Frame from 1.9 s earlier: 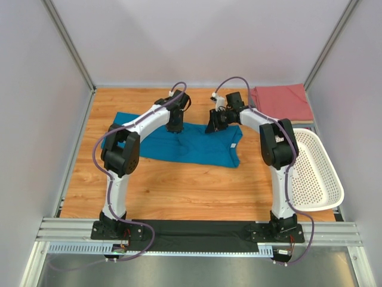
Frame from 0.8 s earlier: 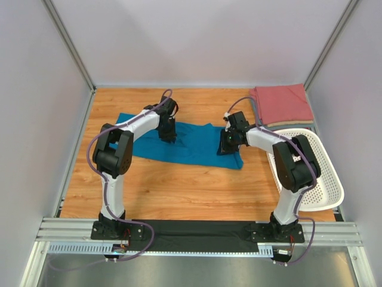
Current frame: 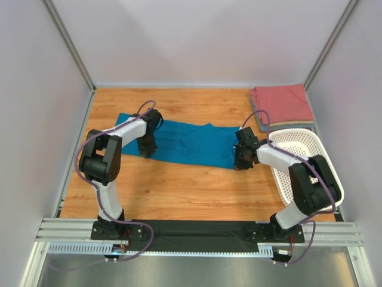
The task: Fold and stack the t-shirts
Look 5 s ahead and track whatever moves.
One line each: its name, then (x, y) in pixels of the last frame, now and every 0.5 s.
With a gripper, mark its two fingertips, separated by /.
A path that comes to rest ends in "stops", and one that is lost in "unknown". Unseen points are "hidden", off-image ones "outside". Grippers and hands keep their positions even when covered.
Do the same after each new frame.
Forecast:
blue t-shirt: (175, 142) (175, 142) (175, 142) (175, 140) (176, 139) (178, 140) (171, 146) (165, 151) (166, 150) (174, 146) (177, 144)
robot's left gripper: (146, 157)/(148, 156) (148, 152)/(151, 151) (149, 135)/(153, 134) (141, 140)/(144, 139) (132, 149)/(135, 147) (139, 145)/(141, 144) (129, 161)/(132, 160) (133, 156)/(136, 155) (141, 153)/(144, 152) (141, 148)/(144, 147) (130, 157)/(136, 156)
robot's right gripper: (236, 169)/(237, 169) (238, 168)/(242, 169) (222, 142)/(227, 148) (225, 146)/(230, 150) (225, 121)/(231, 124) (222, 107)/(229, 110) (228, 133)/(235, 137) (228, 129)/(233, 135) (232, 127)/(232, 128) (236, 108)/(236, 109) (233, 113)/(239, 118)

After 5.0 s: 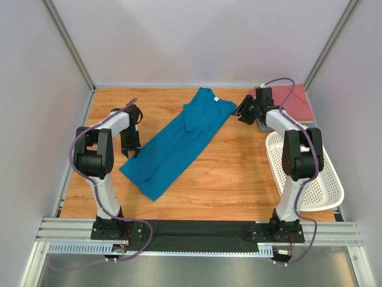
blue t-shirt: (177, 144) (167, 154) (165, 155) (165, 155) (174, 147) (178, 144) stops
robot's left gripper: (129, 158)/(135, 157) (119, 177)/(124, 174) (127, 158)/(133, 156) (144, 158)/(151, 157) (160, 167)/(165, 166) (146, 148)/(151, 146) (126, 151)/(132, 148) (133, 153)/(138, 150) (135, 152)/(140, 149) (135, 154)/(140, 152) (136, 155)/(141, 152)
robot's right gripper: (233, 114)/(239, 119) (229, 125)/(235, 131) (214, 114)/(221, 120) (216, 111)/(218, 113) (224, 100)/(227, 101) (213, 123)/(220, 129) (174, 184)/(182, 187) (175, 193)/(181, 195) (180, 194)/(182, 194) (170, 194)/(172, 194) (170, 196)/(170, 196)

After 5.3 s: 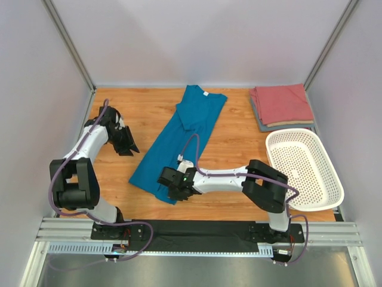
blue t-shirt: (179, 145) (189, 150) (193, 153) stops
robot's left gripper: (134, 154)/(139, 151) (149, 175)/(155, 174) (157, 184)/(164, 183) (155, 194)/(162, 193) (158, 201)/(163, 200) (161, 203)/(161, 203) (162, 204)/(162, 204) (157, 206)/(165, 204) (158, 206)/(162, 205) (162, 206)/(162, 206) (165, 200)/(165, 200)
robot's right gripper: (173, 198)/(173, 198) (200, 206)/(200, 206) (211, 201)/(222, 200) (212, 211)/(220, 211) (214, 214)/(216, 214) (217, 214)/(217, 214) (216, 214)/(216, 214) (215, 213)/(221, 215) (212, 213)/(217, 215) (218, 214)/(218, 214) (218, 210)/(218, 210)

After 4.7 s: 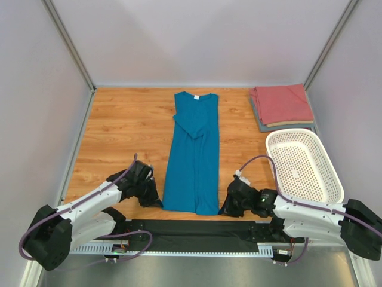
blue t-shirt: (193, 153) (194, 151) (194, 142) (195, 134) (195, 130) stops
robot's left gripper: (162, 206)/(162, 206) (166, 196)/(166, 196) (171, 170)/(171, 170) (172, 139)/(172, 139) (173, 127)/(173, 127) (175, 121)/(175, 121) (172, 121)/(172, 121) (171, 118)/(173, 117) (160, 145)/(166, 142) (164, 160)/(170, 157) (164, 157)/(171, 154)
robot's right gripper: (219, 214)/(219, 214) (218, 207)/(218, 207) (221, 177)/(221, 177) (219, 142)/(219, 142) (218, 126)/(218, 126) (218, 122)/(218, 122) (219, 118)/(219, 118) (218, 117)/(220, 118) (217, 138)/(226, 140) (214, 161)/(219, 162) (219, 163)/(219, 163)

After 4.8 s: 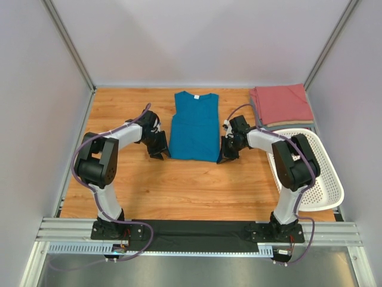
blue t-shirt: (195, 127) (197, 129) (198, 132) stops
robot's left gripper: (164, 159)/(170, 156) (168, 158)/(171, 157) (170, 166)/(170, 166) (163, 146)/(170, 145) (166, 130)/(172, 130) (171, 126)/(177, 127) (174, 128)/(178, 128) (176, 126)/(176, 126) (175, 124)/(175, 124) (162, 130)/(168, 129) (169, 168)/(176, 166)
robot's right gripper: (218, 162)/(218, 162) (219, 162)/(219, 162) (222, 171)/(222, 171) (222, 162)/(228, 163) (222, 126)/(228, 127) (219, 129)/(224, 130) (219, 130)/(222, 131) (222, 131)/(222, 131) (222, 130)/(222, 130) (225, 132)/(233, 136) (221, 170)/(231, 174)

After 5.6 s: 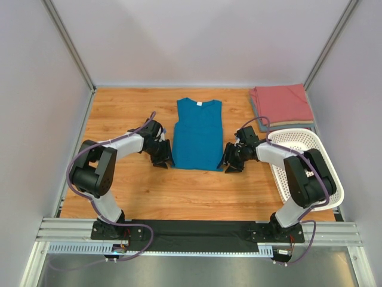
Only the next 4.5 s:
blue t-shirt: (198, 135) (198, 135) (198, 143) (198, 145) (197, 137) (199, 128) (196, 125) stops
robot's left gripper: (168, 167)/(174, 165) (174, 166)/(174, 166) (171, 179)/(171, 179) (170, 171)/(170, 171) (167, 145)/(167, 145) (172, 115)/(172, 115) (171, 105)/(171, 105) (164, 101)/(168, 98) (178, 125)/(181, 123) (175, 134)/(179, 133)
robot's right gripper: (218, 168)/(225, 171) (220, 170)/(220, 170) (227, 176)/(227, 176) (231, 174)/(231, 174) (228, 140)/(228, 140) (226, 111)/(226, 111) (219, 104)/(219, 104) (219, 103)/(223, 106) (220, 124)/(221, 125) (216, 140)/(217, 141)

